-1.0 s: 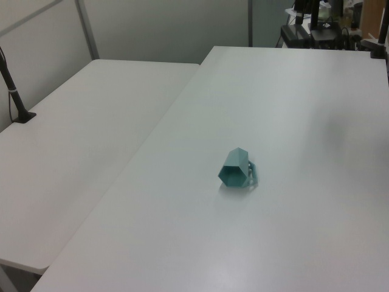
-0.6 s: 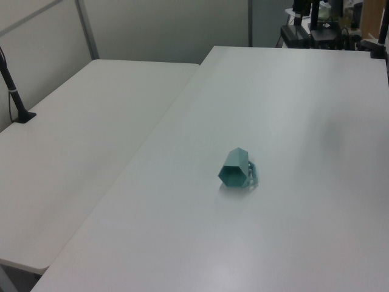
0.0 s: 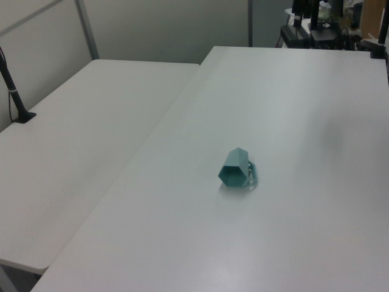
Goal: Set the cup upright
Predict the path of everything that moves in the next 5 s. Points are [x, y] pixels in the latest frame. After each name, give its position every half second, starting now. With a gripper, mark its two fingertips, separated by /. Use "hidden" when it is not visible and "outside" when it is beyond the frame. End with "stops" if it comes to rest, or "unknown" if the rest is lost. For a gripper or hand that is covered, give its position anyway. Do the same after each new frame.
gripper: [306, 17]/[297, 26] [297, 24]/[286, 33] [273, 52]/[261, 68] [258, 84]/[246, 108] [253, 102]/[244, 132] [248, 122]/[243, 155] [241, 134]/[236, 166] [242, 154]/[238, 186] [230, 153]/[227, 184] [226, 152]/[223, 182] [231, 153]/[228, 183]

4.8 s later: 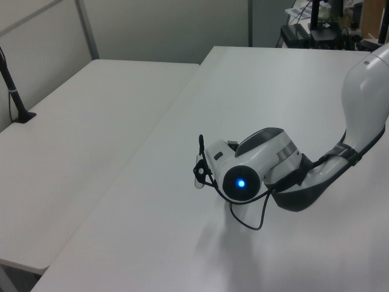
teal hexagonal cup: hidden hidden hidden hidden [241, 149] [245, 129] [255, 106] [267, 102] [276, 108] [283, 115] [284, 119]
gripper: [230, 153]/[227, 183] [232, 154]/[230, 182] [230, 155]/[229, 172] [233, 151]/[233, 155] [233, 146]/[233, 149] [244, 111]/[244, 112] [257, 94]/[256, 95] [271, 88]/[270, 89] [284, 93]/[284, 94] [287, 105]/[286, 105] [289, 106]/[283, 109]

